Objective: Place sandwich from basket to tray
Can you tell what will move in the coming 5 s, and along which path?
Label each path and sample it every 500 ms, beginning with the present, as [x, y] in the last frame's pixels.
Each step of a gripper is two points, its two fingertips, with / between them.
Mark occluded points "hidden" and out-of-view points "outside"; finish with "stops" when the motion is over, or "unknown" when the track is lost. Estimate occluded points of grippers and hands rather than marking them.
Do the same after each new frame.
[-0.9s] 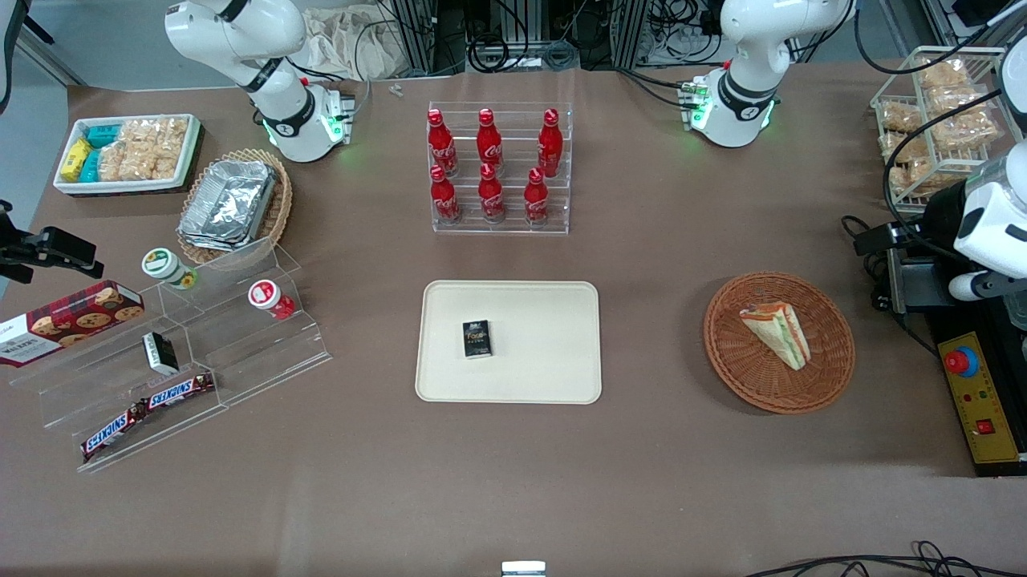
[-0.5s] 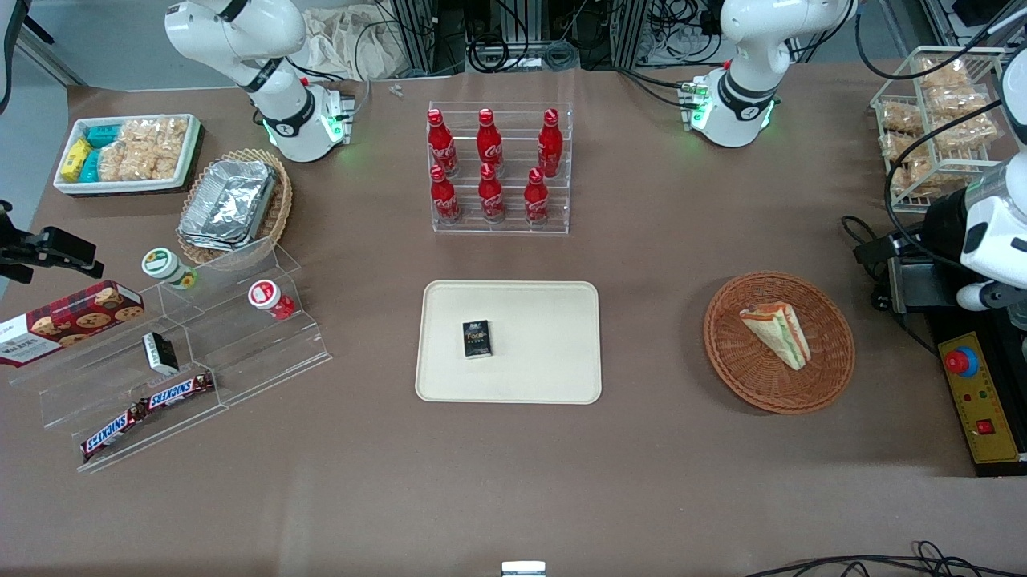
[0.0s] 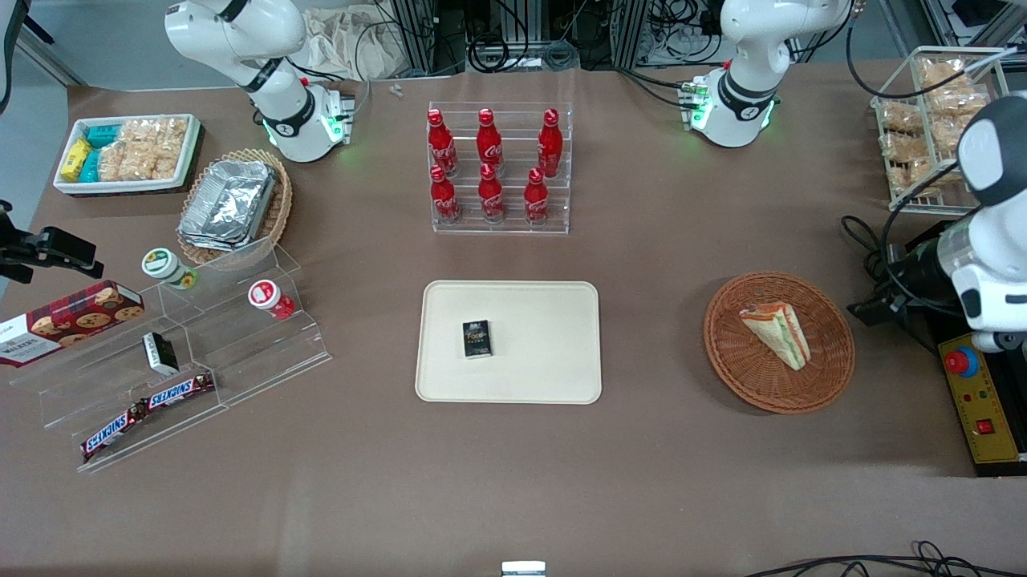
wrapped triangular sandwich: [778, 332] [778, 332] [778, 332] [778, 332] [778, 332] [756, 330] [721, 328] hidden hidden hidden hidden
gripper: [864, 320]/[898, 281] [833, 348]/[855, 308] [804, 353]/[822, 315] [781, 353]/[800, 317] [774, 343]/[790, 313] [791, 332]/[799, 319] [761, 308]/[771, 303] [646, 339]/[655, 337] [578, 345]/[587, 343] [566, 341]/[579, 338] [565, 345]/[609, 329]

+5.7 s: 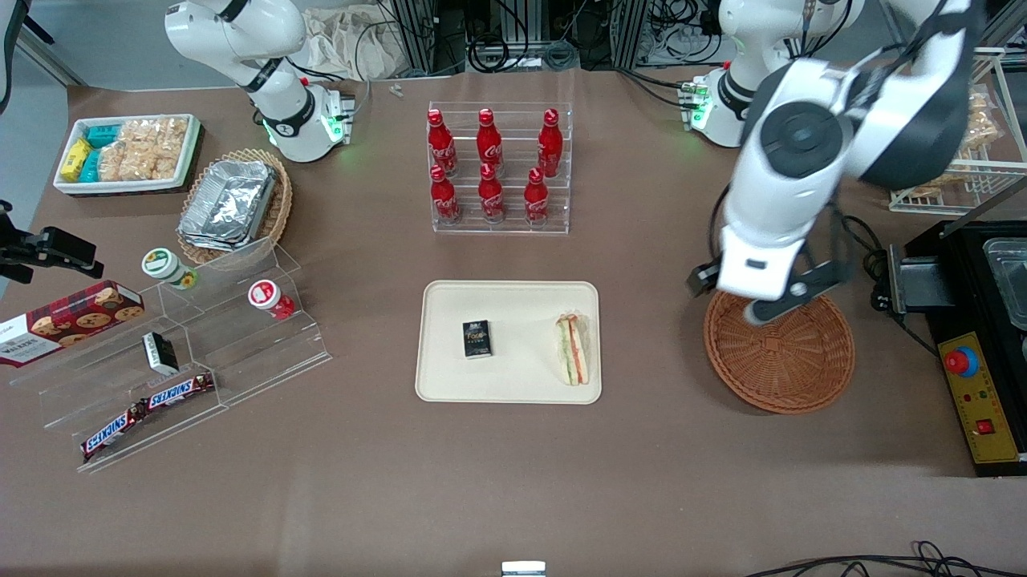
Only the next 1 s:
gripper: [714, 299]/[765, 270] [795, 272]/[852, 247] [891, 261]/[955, 247]

